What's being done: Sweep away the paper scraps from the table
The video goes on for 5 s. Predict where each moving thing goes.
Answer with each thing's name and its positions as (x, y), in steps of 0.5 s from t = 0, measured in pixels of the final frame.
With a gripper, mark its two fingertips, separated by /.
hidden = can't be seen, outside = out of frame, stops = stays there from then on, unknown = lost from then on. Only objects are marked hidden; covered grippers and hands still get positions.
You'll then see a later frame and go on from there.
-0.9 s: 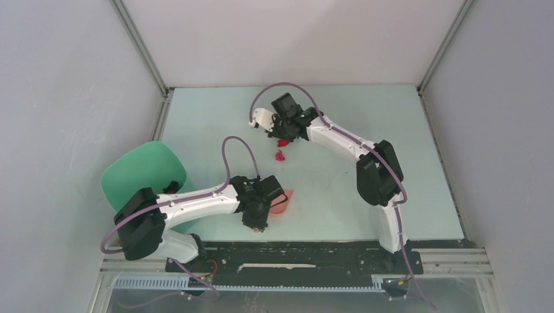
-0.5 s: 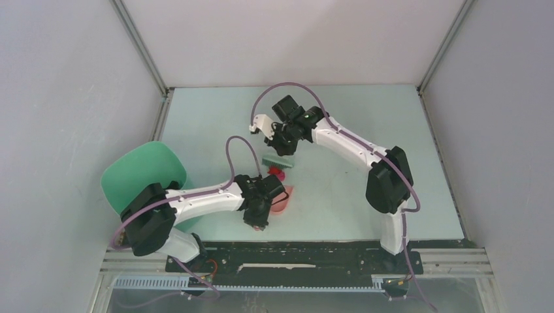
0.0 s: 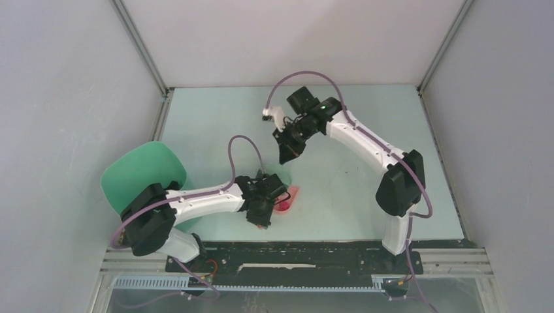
pink dustpan: (280, 200) (288, 194) (271, 172) (251, 151) (203, 141) (159, 153) (163, 155) (163, 146) (216, 120) (283, 93) (305, 164)
green hand brush: (280, 172) (329, 139) (333, 153) (333, 164) (333, 164) (333, 164) (335, 164) (336, 163) (341, 161) (348, 158) (348, 180)
red paper scrap: hidden hidden hidden hidden (203, 156) (158, 166) (163, 165) hidden hidden hidden hidden
magenta paper scrap: (283, 205) (291, 202) (279, 182) (263, 162) (216, 153) (166, 168) (171, 169) hidden hidden hidden hidden
robot's left gripper: (261, 225)/(265, 226) (267, 222)/(271, 223) (259, 210)/(263, 211) (247, 193)/(252, 193) (216, 178)/(219, 177) (193, 180)/(194, 177) (199, 173)/(198, 170) (198, 161)/(195, 159) (205, 146)/(204, 144) (287, 134)/(291, 133) (284, 195)/(288, 196)
robot's right gripper: (282, 161)/(283, 160) (341, 129)/(342, 129) (350, 161)/(351, 161) (350, 158)/(350, 158) (351, 157)/(351, 157) (350, 158)/(351, 158) (352, 158)/(352, 158) (354, 157)/(354, 157) (355, 156)/(355, 156) (364, 154)/(365, 153) (366, 170)/(366, 170)

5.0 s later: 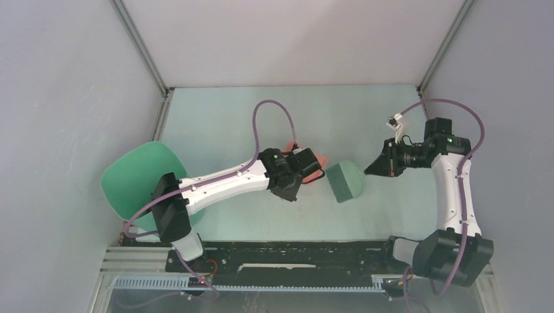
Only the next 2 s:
pink dustpan: (305, 164) (298, 183) stops
green hand brush: (348, 180) (337, 196) (334, 199) stops
robot's left gripper: (284, 195)/(288, 197) (279, 207)/(283, 209) (277, 205)/(281, 207) (278, 206)/(282, 207) (270, 201)/(283, 206)
robot's right gripper: (366, 170)/(366, 170) (353, 181)/(354, 181) (342, 183)/(342, 183) (342, 183)/(345, 182) (346, 180)/(362, 177)

